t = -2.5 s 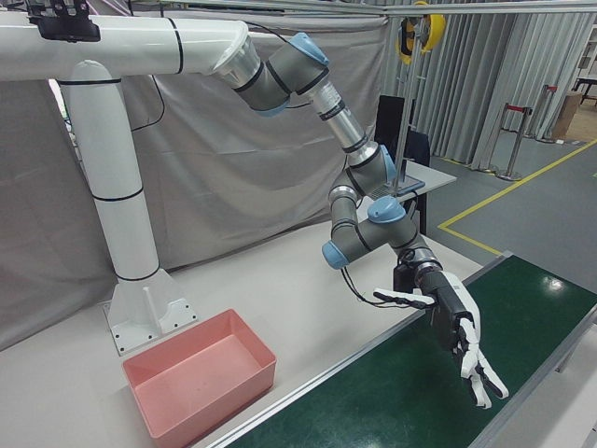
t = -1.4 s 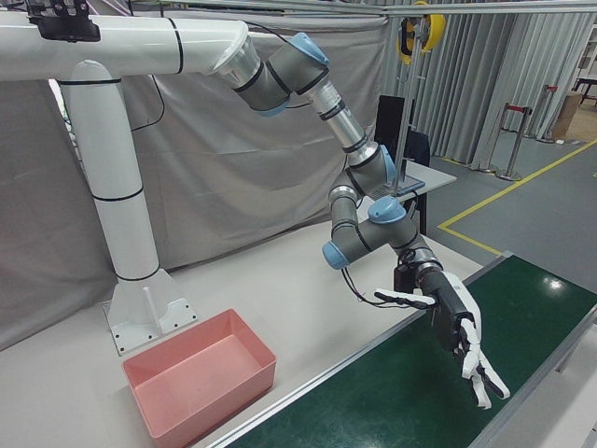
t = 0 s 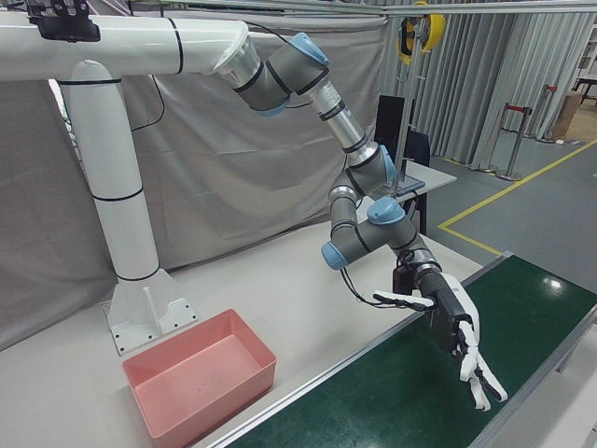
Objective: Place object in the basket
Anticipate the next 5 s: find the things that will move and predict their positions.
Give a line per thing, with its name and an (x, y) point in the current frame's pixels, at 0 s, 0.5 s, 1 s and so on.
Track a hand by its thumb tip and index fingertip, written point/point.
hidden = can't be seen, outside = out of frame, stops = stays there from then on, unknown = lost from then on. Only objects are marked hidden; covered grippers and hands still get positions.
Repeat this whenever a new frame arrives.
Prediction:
five-fingered robot hand: (374, 295)/(483, 408) (373, 298)/(480, 412) (372, 304)/(477, 418) (371, 311)/(474, 426) (368, 316)/(469, 432) stops

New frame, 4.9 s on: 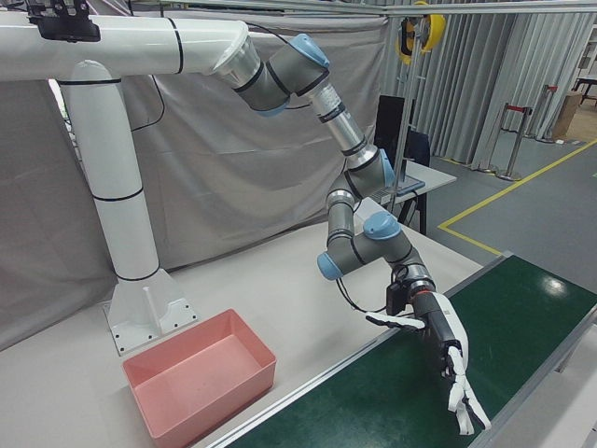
five-fingered robot hand: (367, 316)/(467, 433) (366, 316)/(467, 433) (366, 316)/(466, 433) (365, 315)/(466, 433) (365, 315)/(465, 433) (364, 315)/(464, 434) (365, 315)/(466, 433) (366, 314)/(468, 432) (371, 312)/(475, 428) (375, 310)/(481, 425) (374, 311)/(481, 425)

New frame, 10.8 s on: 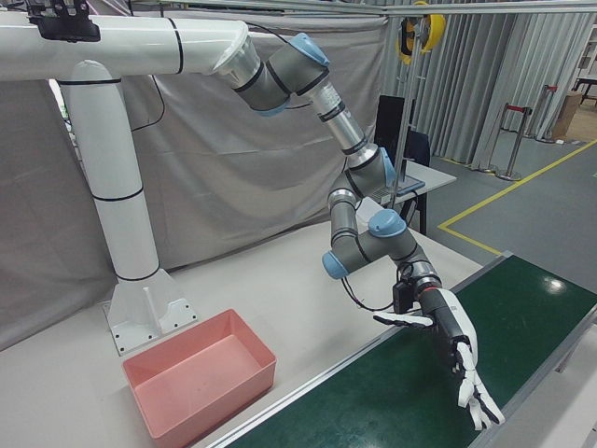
five-fingered robot hand: (374, 315)/(480, 428) (374, 315)/(481, 428) (374, 315)/(481, 428) (374, 315)/(481, 428) (374, 315)/(481, 428) (376, 315)/(481, 429) (379, 315)/(481, 430) (382, 315)/(482, 431) (383, 315)/(486, 431) (384, 315)/(491, 431) (386, 317)/(494, 431)

